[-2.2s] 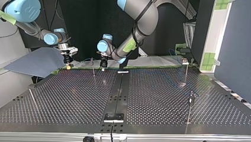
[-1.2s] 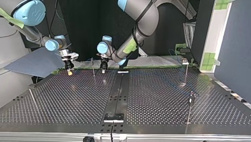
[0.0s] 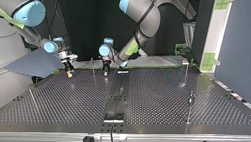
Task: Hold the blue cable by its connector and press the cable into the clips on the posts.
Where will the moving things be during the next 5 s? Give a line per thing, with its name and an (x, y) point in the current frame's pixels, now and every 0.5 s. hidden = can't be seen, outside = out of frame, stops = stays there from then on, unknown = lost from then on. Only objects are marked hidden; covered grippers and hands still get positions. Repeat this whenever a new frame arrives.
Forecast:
blue cable: (146, 74) (146, 74) (146, 70) (146, 65) (146, 62) (146, 61) (146, 59) stops
robot's left gripper: (106, 75) (106, 74) (107, 71) (104, 67) (102, 68) (103, 62) (104, 59) (102, 51) (103, 47) (108, 51) (109, 51)
robot's right gripper: (72, 74) (72, 74) (73, 74) (73, 74) (75, 72) (78, 66) (81, 61) (80, 57) (80, 55) (77, 57) (72, 58)

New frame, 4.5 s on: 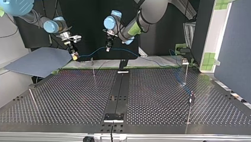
robot's left gripper: (108, 51) (109, 51) (106, 54) (102, 53) (96, 50) (94, 52) (98, 52) (91, 55) (93, 55) (96, 57) (97, 57)
robot's right gripper: (77, 57) (72, 58) (70, 59) (70, 59) (72, 58) (73, 58) stops

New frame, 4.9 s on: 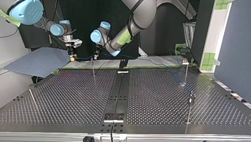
robot's left gripper: (97, 57) (95, 57) (95, 57) (95, 58) (92, 50) (93, 47) (91, 53) (93, 60) (100, 57) (101, 51) (107, 48)

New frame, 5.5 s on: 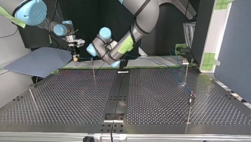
robot's left gripper: (105, 47) (105, 50) (103, 54) (106, 54) (108, 54) (111, 51) (110, 50) (108, 50) (106, 55) (102, 61) (100, 61)

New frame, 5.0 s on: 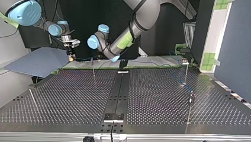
blue cable: (144, 62) (144, 59) (144, 62) (144, 62) (144, 63) (144, 64) (144, 64) (144, 65) (144, 69) (144, 70) (144, 72)
robot's left gripper: (100, 61) (100, 59) (101, 62) (101, 63) (99, 63) (99, 63) (100, 63) (101, 64) (102, 69) (104, 69) (106, 72)
robot's right gripper: (73, 59) (73, 59) (73, 60) (72, 61) (73, 60) (73, 60) (73, 61) (72, 62) (71, 65) (73, 65) (71, 68)

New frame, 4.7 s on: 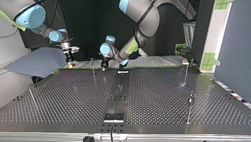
blue cable: (144, 69) (144, 74) (144, 74) (143, 70) (143, 66) (143, 62) stops
robot's left gripper: (104, 70) (107, 73) (107, 74) (103, 72) (101, 69) (102, 63) (97, 61) (96, 60) (95, 59) (95, 59) (91, 58)
robot's right gripper: (73, 66) (71, 70) (67, 73) (67, 73) (68, 73) stops

